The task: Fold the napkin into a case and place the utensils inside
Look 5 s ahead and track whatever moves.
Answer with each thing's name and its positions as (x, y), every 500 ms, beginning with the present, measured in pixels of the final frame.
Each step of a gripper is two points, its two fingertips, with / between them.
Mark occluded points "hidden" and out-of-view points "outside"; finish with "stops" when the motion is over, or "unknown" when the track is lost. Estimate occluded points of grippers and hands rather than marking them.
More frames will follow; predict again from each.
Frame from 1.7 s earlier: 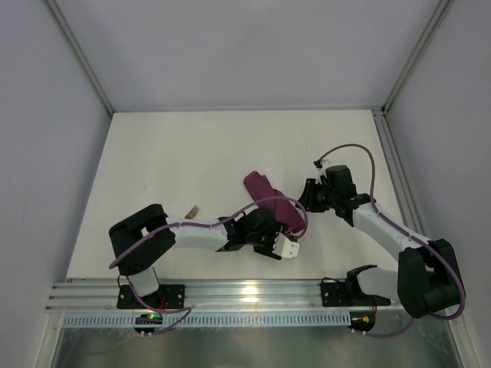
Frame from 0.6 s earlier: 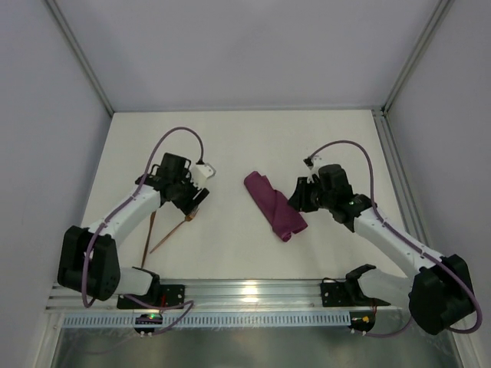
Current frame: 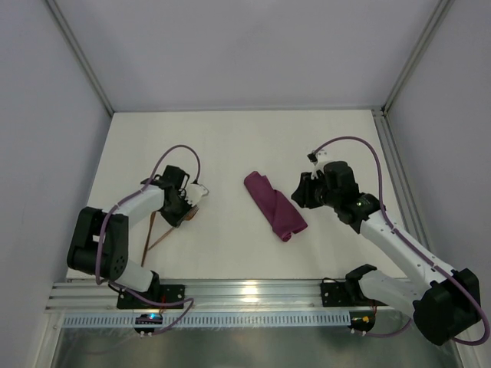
copper fork: (173, 228) (186, 184) (196, 168) (199, 163) (206, 170) (211, 181) (214, 186) (217, 185) (220, 185) (223, 185) hidden
robot's left gripper: (178, 226)/(179, 226) (190, 188)/(190, 188) (199, 162)/(199, 162) (200, 158)/(200, 158) (184, 166)/(199, 170) (188, 176)/(185, 197) (223, 176)/(216, 185) (216, 169)/(204, 183) (214, 178)/(204, 191) (211, 180)/(211, 180) (217, 180)/(217, 180)
robot's right gripper: (292, 197)/(298, 196) (279, 179)/(286, 178) (205, 174)/(214, 167) (198, 179)/(201, 177) (208, 182)/(209, 181) (213, 199)/(214, 199) (214, 203)/(215, 203) (218, 199)/(219, 199) (220, 197)/(220, 197) (222, 196)/(222, 196) (256, 182)/(269, 179)

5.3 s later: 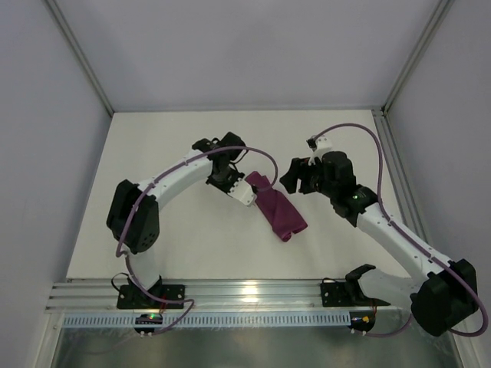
purple cloth napkin: (276, 207) (276, 207) (277, 209) (282, 216) (286, 220) stops
robot's left gripper: (222, 184)/(222, 184) (241, 179)/(241, 180) (245, 178)/(245, 178) (251, 185)/(251, 185) (262, 191)/(262, 191) (268, 194)/(261, 200) (274, 174)/(259, 193) (240, 165)/(244, 176) (240, 168)/(248, 175) (242, 181)/(247, 185) (247, 183)/(247, 183)
robot's right gripper: (281, 180)/(298, 176) (300, 195)/(309, 195) (300, 209)/(308, 210) (297, 222)/(307, 224) (295, 219)/(303, 221) stops

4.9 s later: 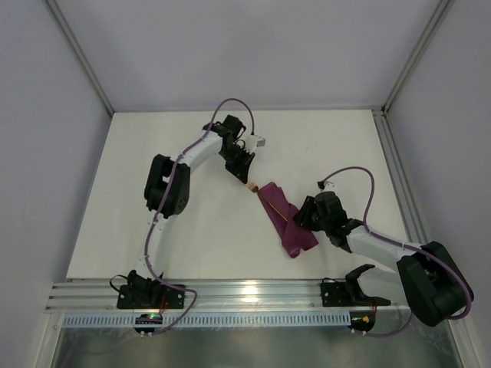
purple cloth napkin: (288, 221) (290, 221) (293, 228) stops
copper fork: (269, 204) (278, 203) (287, 214) (290, 219) (291, 222) stops
copper knife: hidden (148, 238) (148, 238) (148, 238) (148, 238) hidden (148, 238) (150, 235) (165, 208) (183, 179) (190, 172)
robot's left gripper: (247, 183)/(247, 183) (254, 181)/(254, 181) (267, 191)/(267, 191) (270, 196)/(270, 196) (265, 195)/(272, 201) (183, 158)/(196, 162) (140, 231)/(156, 238) (149, 236)/(149, 236) (167, 206)/(167, 206) (185, 164)/(185, 164) (191, 173)/(191, 173)
robot's right gripper: (294, 218)/(301, 220) (294, 217)/(301, 219) (294, 217)/(301, 219) (293, 217)/(301, 219) (299, 213)/(314, 217) (298, 196)/(314, 198) (294, 198)/(310, 199) (297, 198)/(313, 200) (296, 198)/(310, 199) (244, 184)/(256, 169) (200, 180)/(198, 166)

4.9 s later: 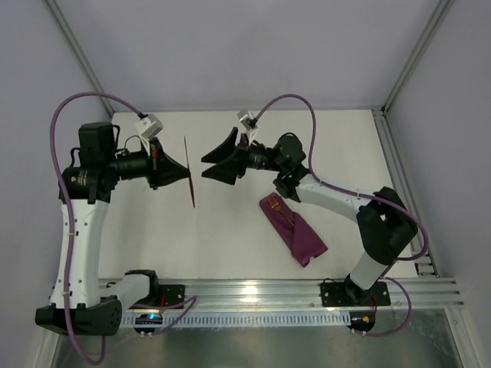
copper knife: (189, 172) (192, 173) (194, 177) (201, 179) (272, 212) (276, 216) (279, 219) (280, 220) stops
robot's left gripper: (191, 173)/(191, 173) (193, 173)/(193, 173) (194, 177)/(194, 177) (175, 167)/(193, 180) (162, 176)/(185, 187) (163, 180)/(185, 190) stops
robot's right gripper: (202, 174)/(201, 160) (194, 189)/(193, 178) (191, 187)/(191, 181) (201, 184)/(202, 183) (274, 212)/(275, 212) (281, 213)/(281, 212) (283, 221)/(283, 221) (283, 225)/(284, 224) (262, 212)/(271, 206) (256, 201)/(262, 195) (258, 199)/(260, 197)

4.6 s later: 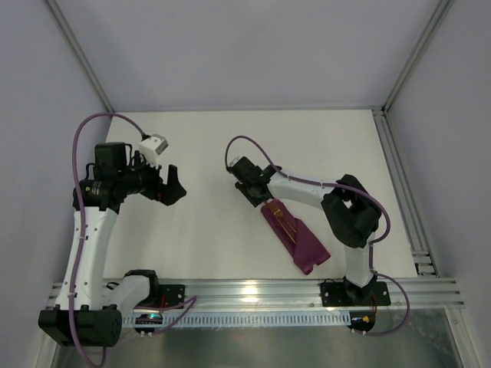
robot's right gripper: (257, 201)/(262, 196) (258, 200)/(261, 197) (259, 199)/(262, 196) (260, 198)/(261, 197) (262, 201)/(262, 200) (268, 200)/(268, 200) (262, 203)/(266, 200) (259, 202)/(264, 199) (258, 206)/(261, 203) (257, 197)/(260, 195) (264, 201)/(266, 200)

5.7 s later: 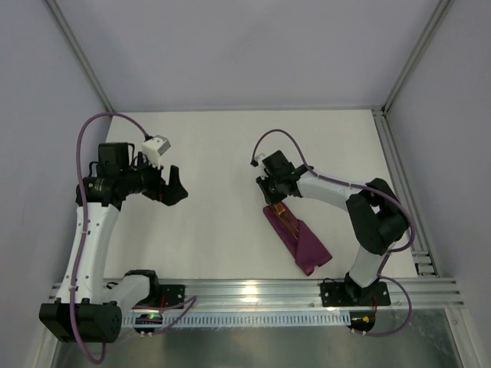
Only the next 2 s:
robot's right gripper: (267, 202)/(270, 200) (282, 222)/(286, 219) (285, 228)/(289, 226) (287, 231)/(288, 230) (275, 221)/(296, 212)

